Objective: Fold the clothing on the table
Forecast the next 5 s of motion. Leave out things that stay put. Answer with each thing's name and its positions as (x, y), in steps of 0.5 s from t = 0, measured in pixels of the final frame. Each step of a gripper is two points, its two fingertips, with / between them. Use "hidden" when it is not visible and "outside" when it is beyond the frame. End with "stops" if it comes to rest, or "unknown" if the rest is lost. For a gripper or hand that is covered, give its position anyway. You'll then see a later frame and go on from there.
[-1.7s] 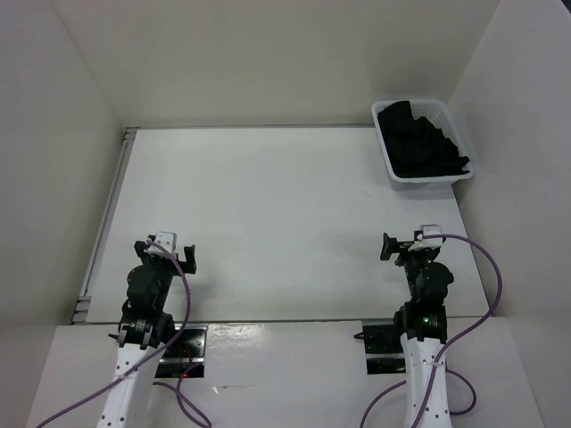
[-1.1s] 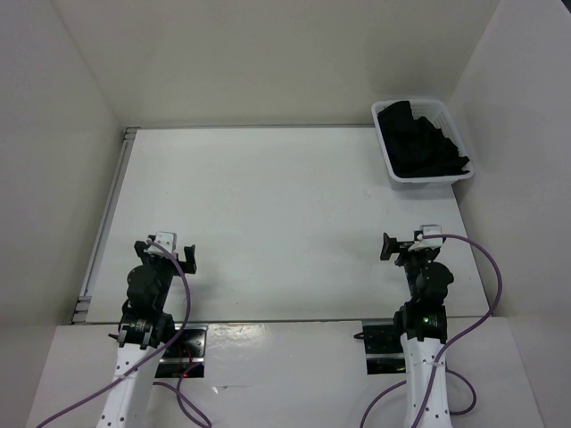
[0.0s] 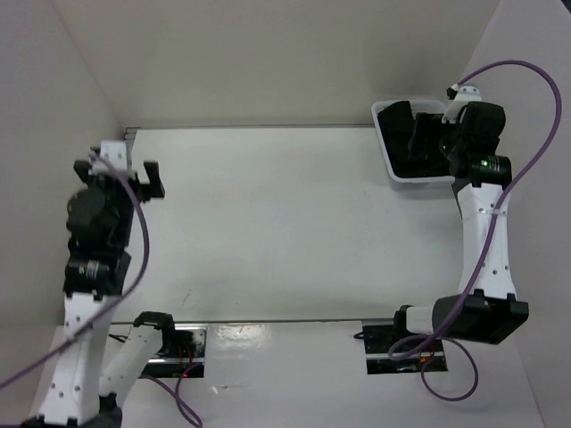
black pleated skirt: (418, 144) (418, 144) (418, 144) (418, 144) (418, 144) (409, 117) (343, 200) (334, 212) (334, 212) (314, 219) (277, 229)
robot's left gripper: (116, 160)/(157, 161) (129, 159)/(163, 160) (132, 186)/(164, 185) (133, 196)/(165, 194) (132, 195)/(164, 194) (132, 195)/(164, 194) (130, 202)/(163, 201) (142, 206)/(173, 210) (135, 208)/(168, 211) (127, 213)/(161, 214) (122, 214)/(156, 214)
robot's right gripper: (411, 143)/(446, 144) (416, 125)/(447, 126) (411, 148)/(436, 150) (410, 163)/(428, 164) (417, 160)/(417, 160) (399, 73)/(399, 73) (344, 134)/(367, 116) (329, 208)/(349, 189) (303, 256)/(314, 234) (283, 250)/(283, 250) (252, 169)/(252, 169)

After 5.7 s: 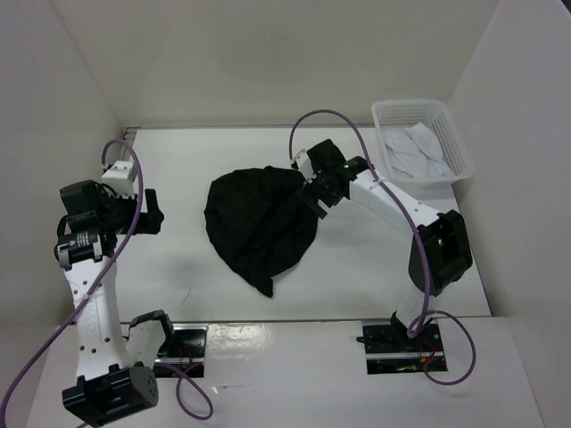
black pleated skirt: (260, 223) (260, 223) (260, 223) (271, 223) (291, 224) (311, 225) (318, 225) stops
robot's left gripper: (129, 213)/(163, 215) (133, 215)/(165, 217) (129, 215)/(162, 217) (129, 215)/(162, 216) (143, 213)/(169, 216) (203, 202)/(225, 217) (272, 182)/(285, 209) (308, 167)/(314, 195) (323, 201)/(315, 227) (333, 200)/(322, 224) (337, 200)/(326, 224)
robot's right gripper: (321, 211)/(340, 189) (287, 212)/(302, 191) (281, 228)/(291, 211) (291, 211)/(291, 211) (331, 168)/(331, 168) (356, 227)/(358, 223) (397, 216)/(425, 205) (415, 213)/(447, 209) stops

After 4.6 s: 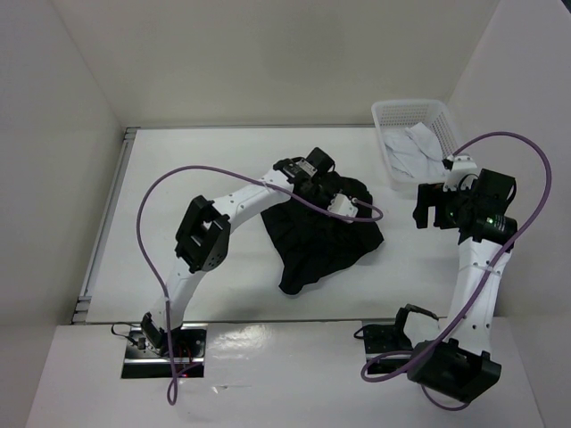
black pleated skirt: (318, 225) (318, 225) (318, 225) (318, 225) (318, 225) (318, 225) (318, 225) (318, 225) (318, 225) (308, 218) (282, 198)
robot's left gripper: (334, 201)/(323, 226) (338, 200)/(328, 221) (335, 211)/(334, 211) (333, 197)/(333, 198) (332, 201)/(326, 219) (333, 215)/(324, 229) (334, 198)/(325, 213) (330, 210)/(320, 223) (329, 216)/(327, 219) (328, 189)/(328, 189) (275, 133)/(275, 134)
robot's right gripper: (415, 213)/(446, 210) (416, 213)/(447, 210) (417, 213)/(449, 211) (416, 213)/(447, 210) (414, 212)/(446, 209) (414, 212)/(446, 209) (415, 212)/(446, 209) (415, 212)/(446, 209) (415, 213)/(446, 210) (414, 212)/(445, 209) (379, 217)/(402, 207)

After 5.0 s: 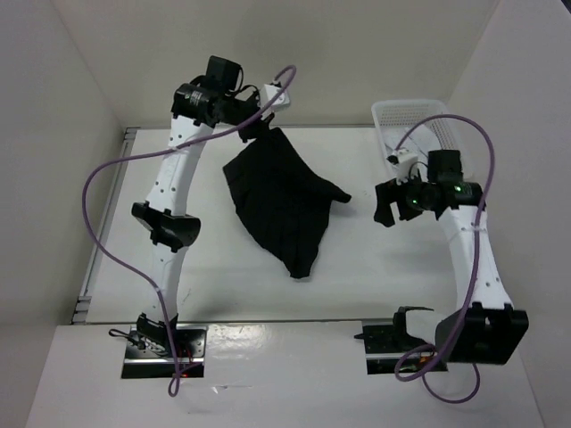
black pleated skirt: (282, 198) (268, 202) (255, 207) (252, 208) (252, 208) (252, 208) (252, 209) (246, 199) (253, 217) (271, 256) (272, 239)
robot's left gripper: (272, 135)/(272, 135) (246, 190)/(246, 190) (226, 206)/(226, 206) (226, 207)/(226, 207) (226, 207)/(226, 207) (226, 209)/(226, 209) (225, 197)/(225, 197) (207, 146)/(207, 147) (185, 187)/(185, 188) (188, 209)/(188, 210) (206, 161)/(206, 162)
robot's right gripper: (375, 217)/(398, 206) (337, 213)/(356, 198) (313, 193)/(328, 185) (302, 187)/(311, 183) (306, 197)/(315, 193) (309, 198)/(312, 197) (312, 192)/(312, 192) (325, 130)/(325, 130) (348, 159)/(348, 159) (350, 180)/(350, 180) (327, 164)/(327, 164)

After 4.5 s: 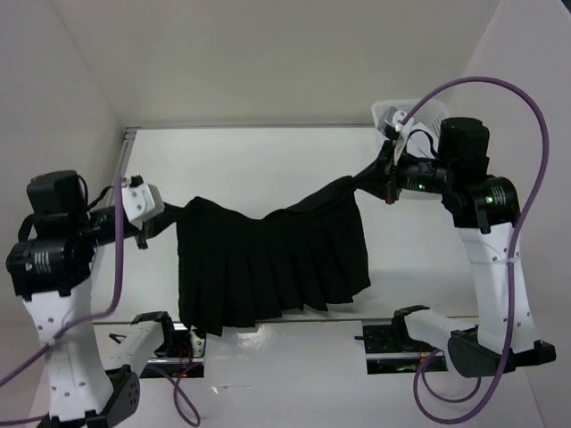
black pleated skirt: (272, 259) (272, 237) (271, 216) (271, 207) (271, 207) (271, 207) (268, 209) (269, 230) (273, 267) stops
robot's left gripper: (188, 209)/(188, 210) (206, 161)/(207, 162) (198, 145)/(214, 157) (192, 178)/(212, 192) (137, 202)/(166, 206) (120, 214)/(152, 214) (114, 216)/(147, 215) (116, 215)/(148, 215) (118, 213)/(150, 214) (177, 200)/(197, 207) (208, 208)/(221, 214)
robot's right gripper: (350, 180)/(350, 180) (327, 164)/(327, 164) (318, 136)/(336, 133) (279, 188)/(298, 171) (273, 180)/(296, 170) (265, 158)/(287, 152) (256, 174)/(279, 167) (246, 198)/(267, 186) (253, 242)/(272, 223) (287, 154)/(312, 136) (331, 199)/(352, 187)

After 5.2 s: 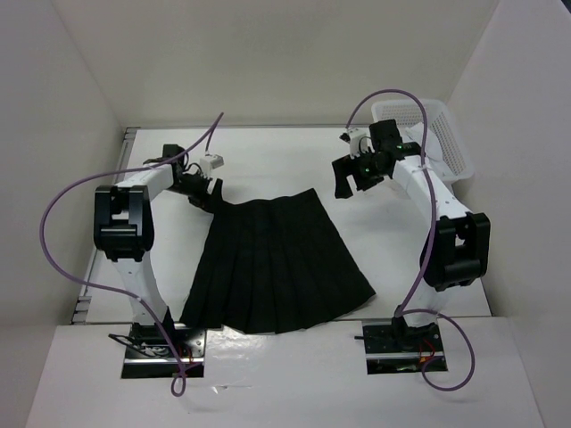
black pleated skirt: (273, 267) (273, 267) (273, 267) (273, 267) (273, 267) (272, 265) (271, 239) (271, 202) (271, 203) (275, 218) (287, 233)
robot's left gripper: (214, 206)/(227, 213) (217, 206)/(225, 211) (219, 210)/(220, 211) (218, 213)/(219, 214) (217, 214)/(218, 215) (215, 214)/(216, 215) (212, 186)/(213, 187) (210, 158)/(212, 159) (206, 153)/(207, 155) (204, 204)/(205, 205) (192, 213)/(193, 214)
robot's right gripper: (336, 195)/(357, 185) (335, 197)/(353, 189) (324, 200)/(339, 193) (315, 194)/(326, 187) (308, 192)/(315, 187) (312, 193)/(312, 193) (313, 177)/(313, 177) (316, 126)/(316, 126) (321, 155)/(321, 155) (330, 157)/(330, 157) (336, 183)/(336, 183)

